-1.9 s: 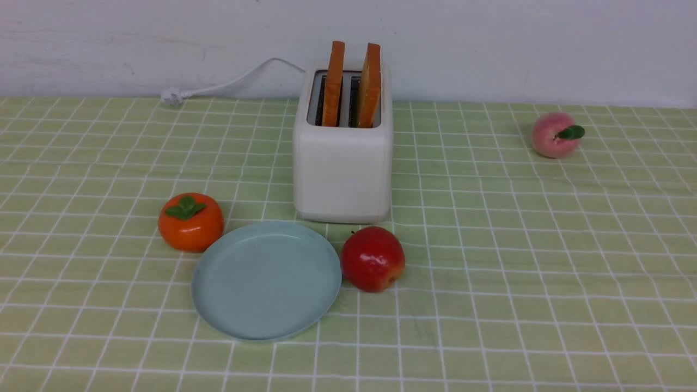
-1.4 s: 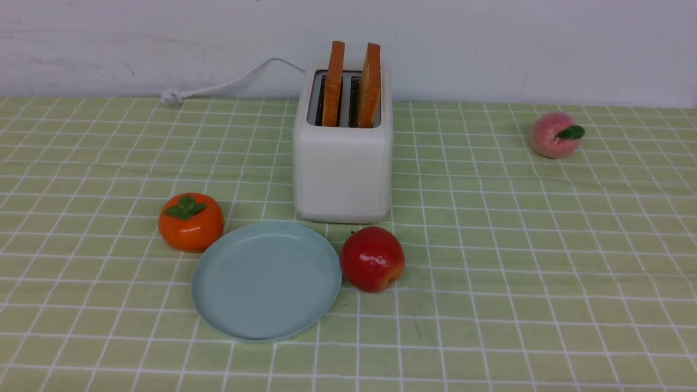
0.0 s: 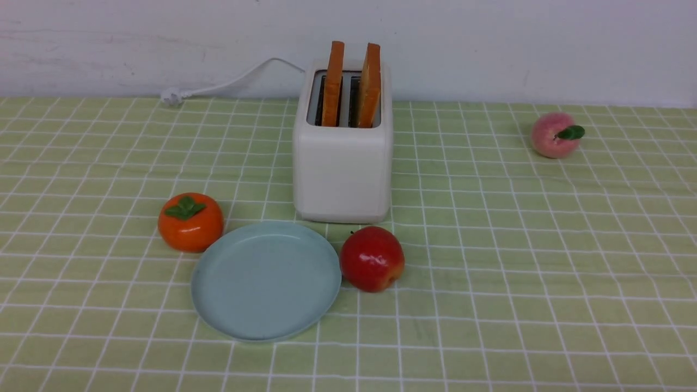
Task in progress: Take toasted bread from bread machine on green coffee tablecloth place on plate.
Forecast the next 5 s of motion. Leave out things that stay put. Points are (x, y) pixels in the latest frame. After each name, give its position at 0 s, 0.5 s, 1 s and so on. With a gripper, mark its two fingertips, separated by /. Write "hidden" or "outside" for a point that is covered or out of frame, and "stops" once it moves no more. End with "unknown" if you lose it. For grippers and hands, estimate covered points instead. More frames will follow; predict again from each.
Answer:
slice of toast: (333, 90) (333, 90) (333, 90) (333, 90) (333, 90) (333, 90) (335, 90) (335, 89) (341, 49) (358, 41) (293, 259)
robot's left gripper: outside outside outside (262, 113)/(263, 113) (333, 94)/(369, 97) (330, 81)/(366, 84) (326, 83)/(359, 86) (335, 91)/(347, 92) (327, 27)/(336, 27) outside (275, 217)/(285, 216)
robot's right gripper: outside outside (694, 220)/(696, 220) (639, 192)/(641, 192) (692, 178)/(695, 177) (678, 191)/(681, 189) (673, 196)/(677, 193) stops

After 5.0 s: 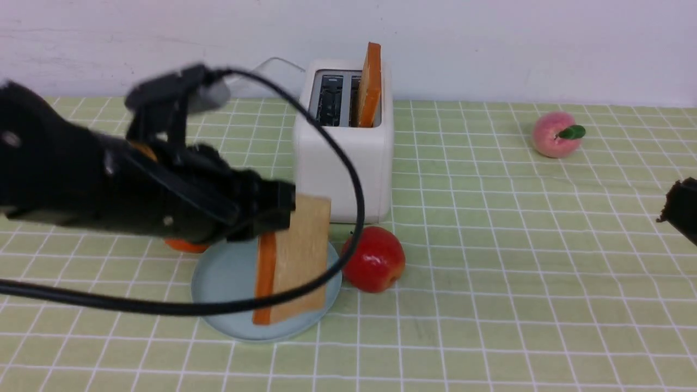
slice of toast: (293, 259) (285, 257) (277, 256) (269, 254) (274, 253) (279, 252) stops
slice of toast: (369, 91) (369, 91) (369, 91) (369, 91) (369, 91) (369, 91) (369, 91) (369, 91) (369, 91) (369, 91) (350, 68)
robot's left gripper: (275, 217)/(285, 216) (269, 227)/(278, 225) (261, 227)/(270, 225) (235, 218)/(284, 213) (242, 206)/(267, 204) (260, 228)/(260, 228) (195, 212)/(195, 212) (79, 337)/(79, 337) (81, 334)/(81, 334) (85, 340)/(85, 340) (86, 340)/(86, 340)
robot's right gripper: (672, 197)/(675, 195) (668, 201)/(671, 198) (667, 202)/(670, 199) (667, 202)/(671, 199) (667, 202)/(671, 199) (670, 199)/(674, 195) (557, 144)/(561, 143) (412, 65)/(427, 63) (350, 74)/(395, 68) (361, 90)/(381, 87) (362, 80)/(371, 79)

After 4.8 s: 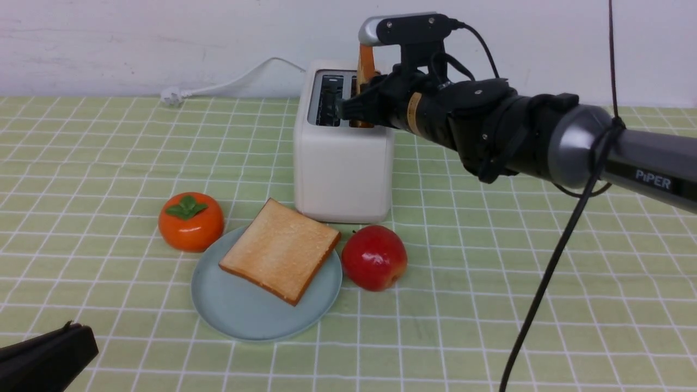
slice of toast: (365, 90) (322, 23) (289, 136) (264, 245) (264, 267) (277, 269) stops
red apple: (374, 258) (374, 258) (374, 258) (374, 258) (376, 258) (379, 257) (389, 251) (378, 261) stops
robot's left gripper: (86, 340)/(86, 340) (86, 340)/(86, 340) (77, 384)/(77, 384) outside outside outside stops
robot's right gripper: (363, 90)/(372, 89) outside (293, 81)/(301, 82) (282, 227)/(291, 228) (272, 230)/(280, 230) (268, 205)/(308, 208) (315, 143)/(326, 142) (510, 234)/(511, 233) (532, 259)/(534, 258) (572, 220)/(574, 219) outside

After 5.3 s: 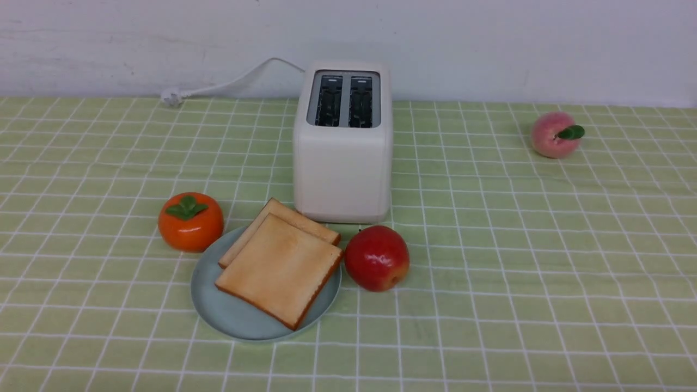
robot's left gripper: outside outside outside outside outside outside (52, 388)/(55, 389) outside stops

